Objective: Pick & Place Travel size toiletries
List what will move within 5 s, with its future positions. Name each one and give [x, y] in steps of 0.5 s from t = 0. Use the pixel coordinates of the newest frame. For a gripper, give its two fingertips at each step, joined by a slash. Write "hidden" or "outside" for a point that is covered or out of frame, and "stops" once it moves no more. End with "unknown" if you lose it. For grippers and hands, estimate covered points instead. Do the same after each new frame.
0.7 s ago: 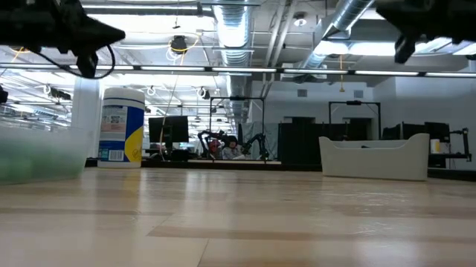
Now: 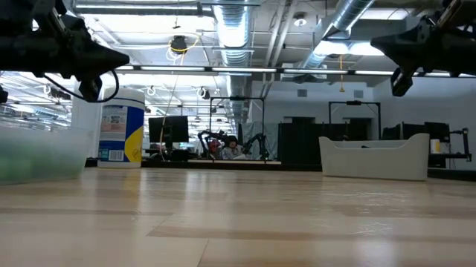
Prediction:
robot's right gripper: [371, 42]/[371, 42] [369, 70]/[369, 70] stops

